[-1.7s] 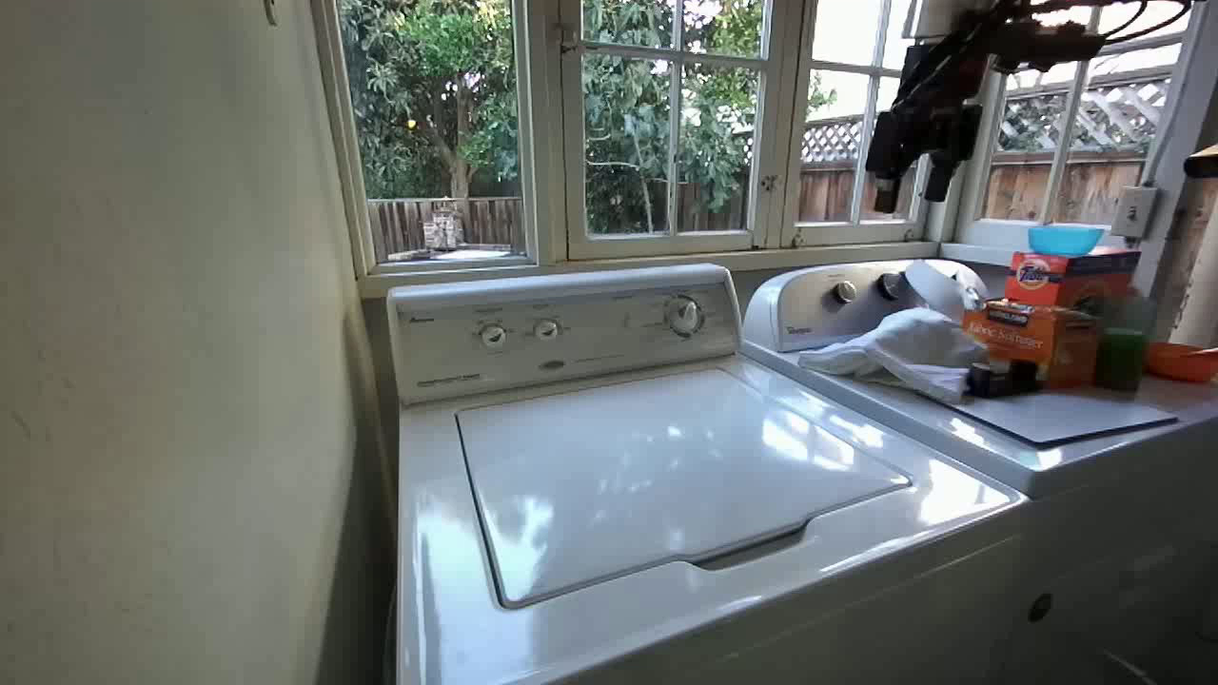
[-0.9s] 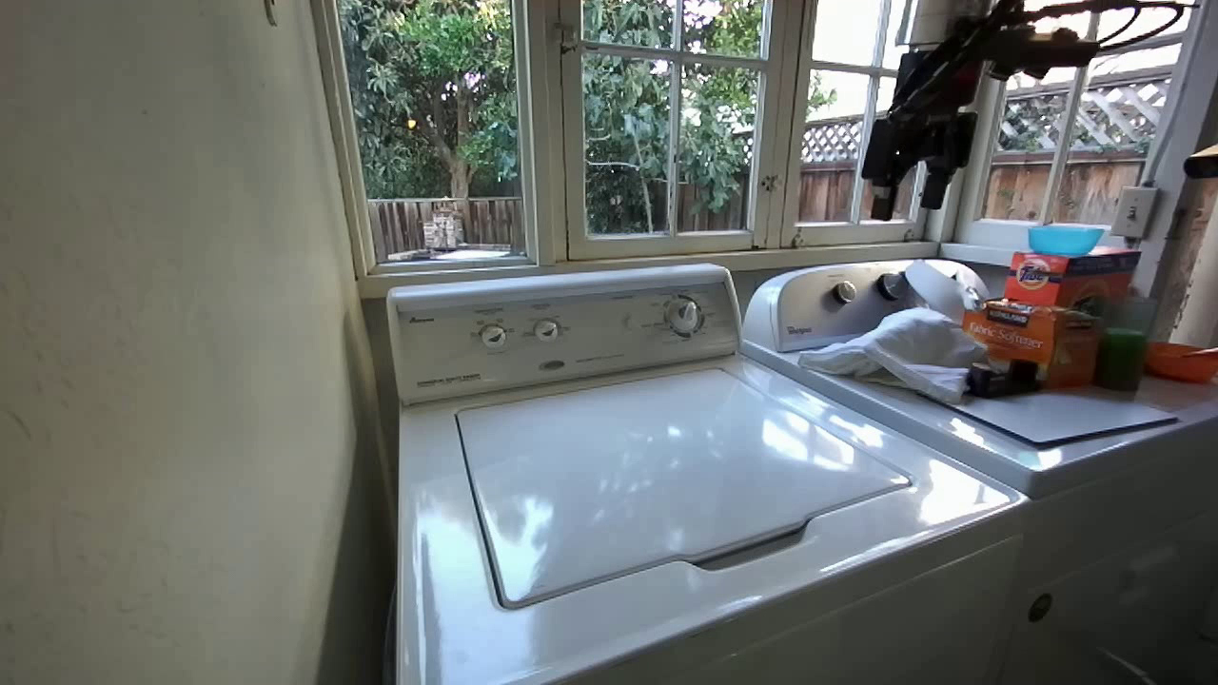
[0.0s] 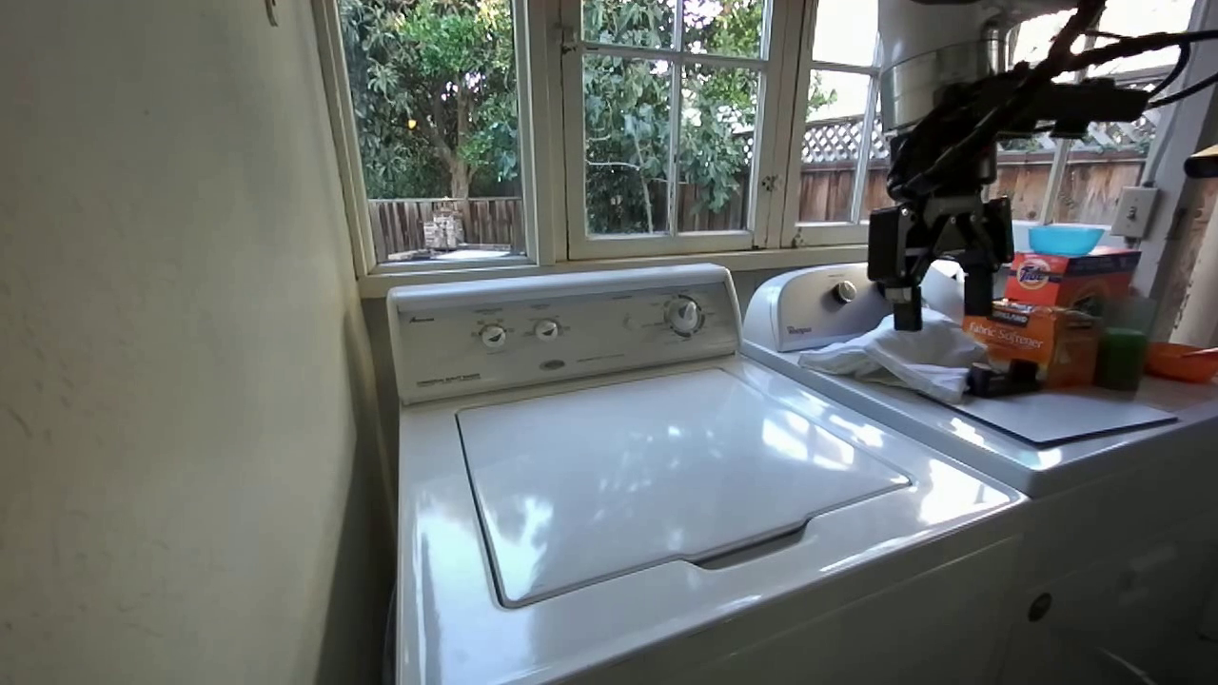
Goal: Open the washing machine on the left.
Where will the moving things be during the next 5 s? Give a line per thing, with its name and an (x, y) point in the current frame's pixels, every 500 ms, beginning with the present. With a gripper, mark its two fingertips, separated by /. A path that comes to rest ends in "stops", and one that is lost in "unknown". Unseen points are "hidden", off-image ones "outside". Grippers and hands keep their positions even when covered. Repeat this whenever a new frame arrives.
gripper: (976, 314)/(913, 328) (946, 392)/(877, 399) (944, 396)/(874, 403) (914, 440)/(841, 452) (908, 476)/(827, 490) (893, 487)/(832, 496) (818, 499)/(804, 500) (784, 531)/(783, 531) (774, 555)/(773, 555) stops

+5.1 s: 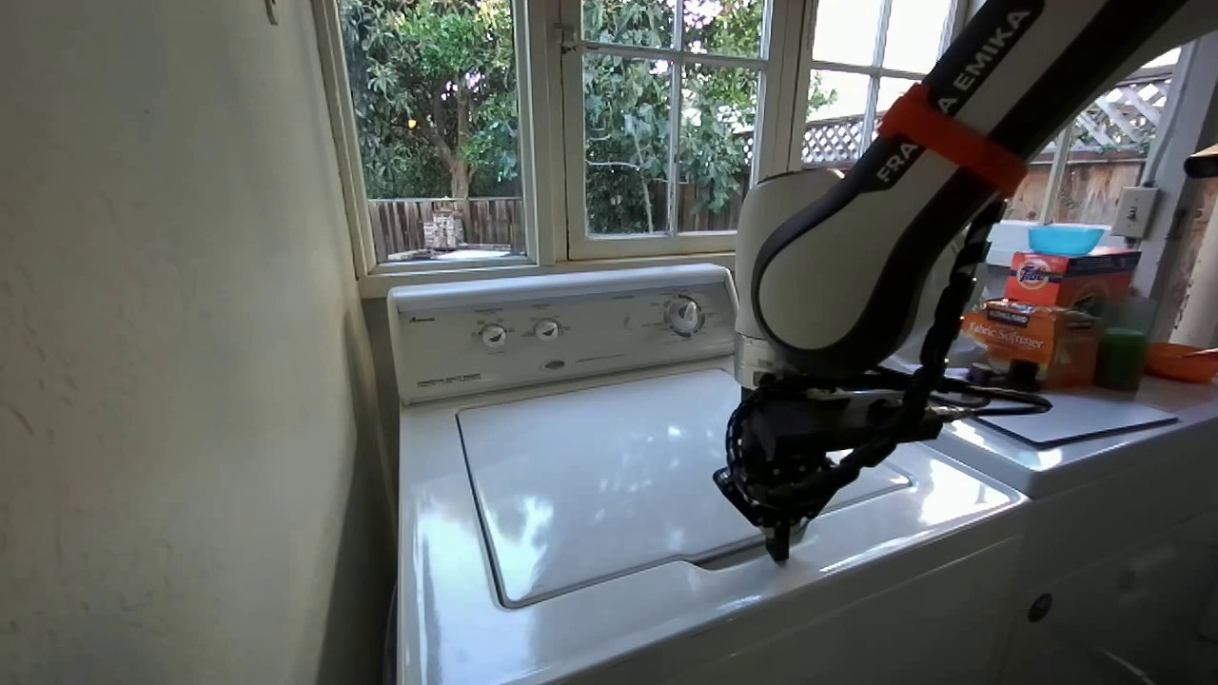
gripper: (775, 555)/(774, 555) (776, 554)/(775, 554) (776, 554)/(775, 554) (773, 545)/(773, 545) (774, 546)/(773, 546) (769, 524)/(768, 524) (783, 474)/(783, 474) (875, 486)/(859, 488) (876, 478)/(803, 461) (876, 475)/(784, 447) (858, 478)/(772, 441)

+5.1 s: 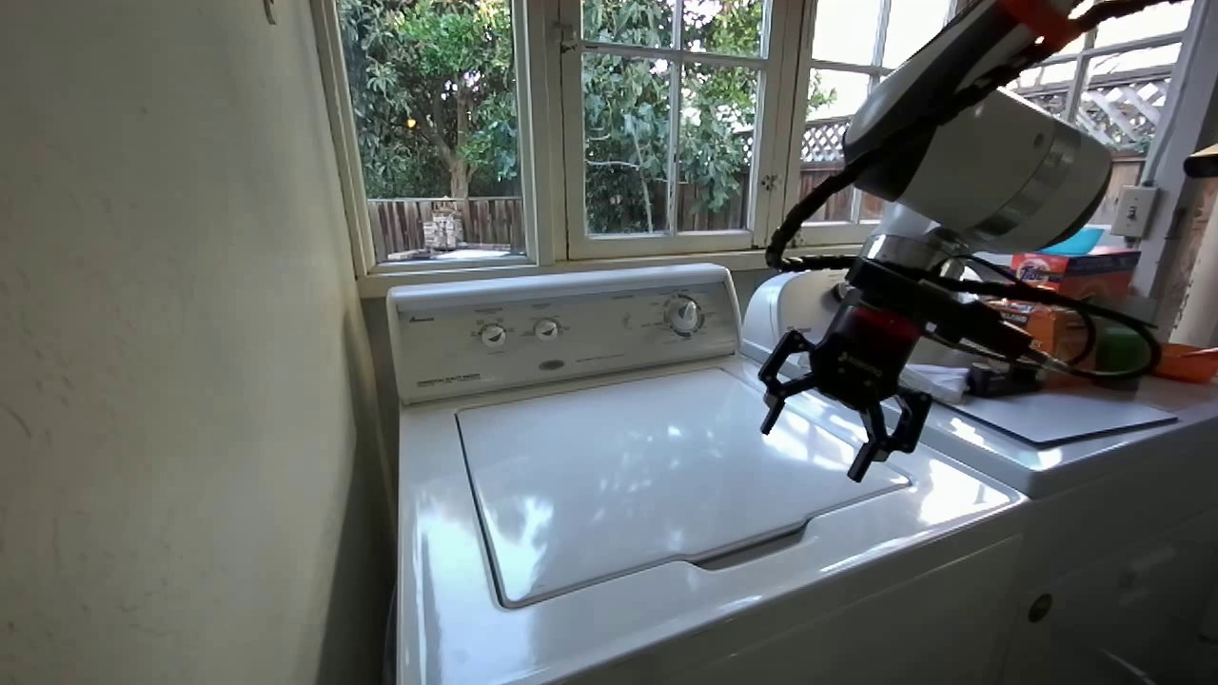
gripper: (850, 481)/(767, 439) (825, 517)/(750, 469) (812, 546)/(739, 495) (787, 538)/(719, 479) (770, 547)/(710, 484) (761, 546)/(707, 480) (760, 544)/(708, 476) (760, 541)/(708, 473) (762, 524)/(704, 462) (762, 510)/(706, 446) (761, 497)/(714, 441)

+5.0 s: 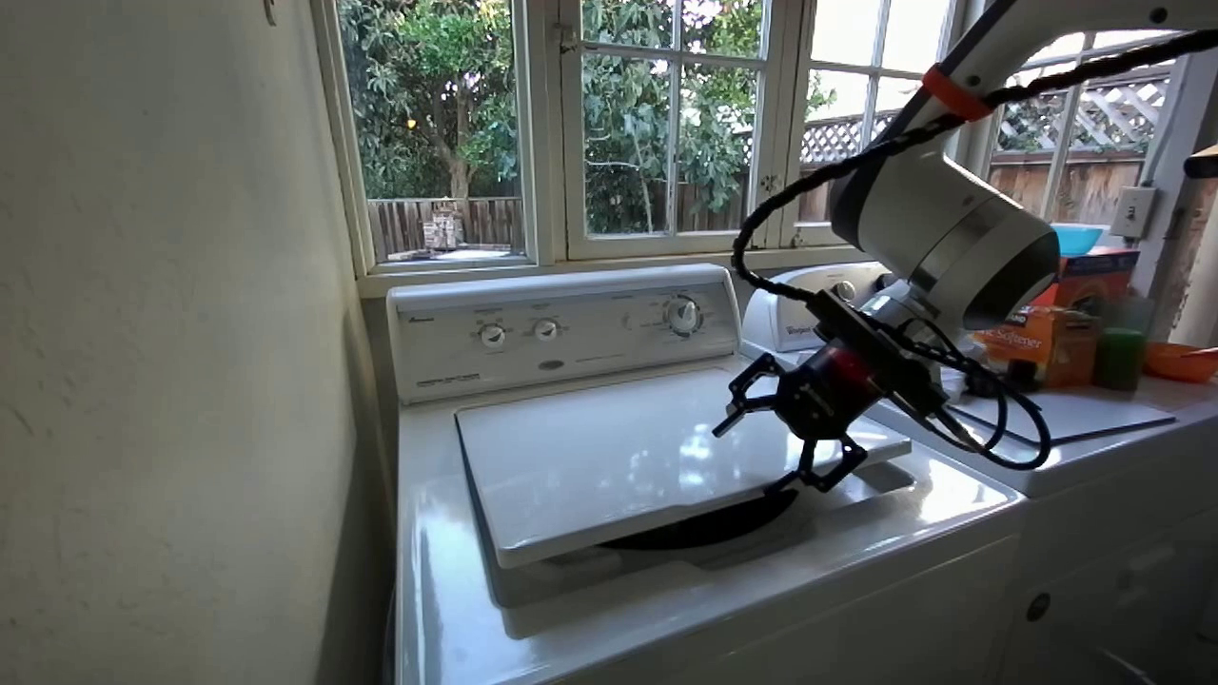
white washing machine lid: (647, 451) (644, 429) (639, 402) (619, 348) (600, 294) (585, 270) (580, 272) stops
gripper: (761, 497)/(714, 441) (759, 481)/(724, 439) (733, 423)/(712, 395) (682, 259)/(668, 224) (644, 146)/(640, 126) (620, 136)/(615, 112) (610, 137)/(604, 107) (609, 136)/(599, 78) (608, 137)/(598, 80) (609, 145)/(600, 90) (641, 110)/(630, 50)

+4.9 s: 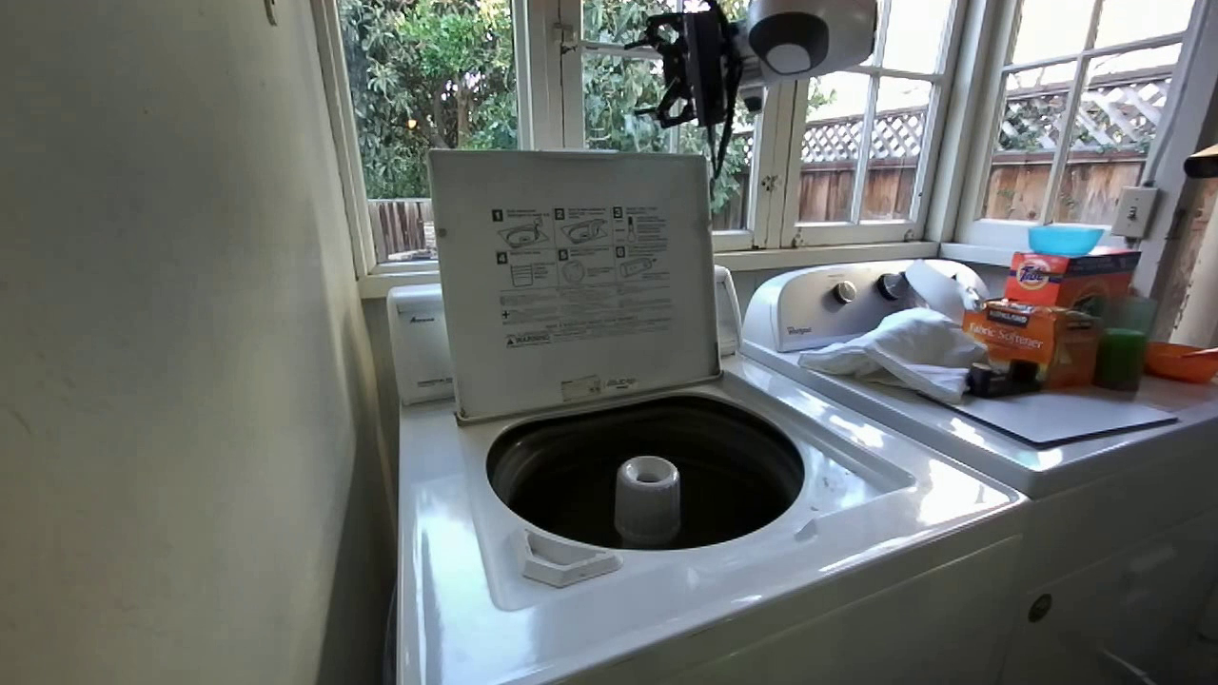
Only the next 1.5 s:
gripper: (634, 112)/(624, 52) (703, 111)/(676, 52) (770, 111)/(718, 64) unknown

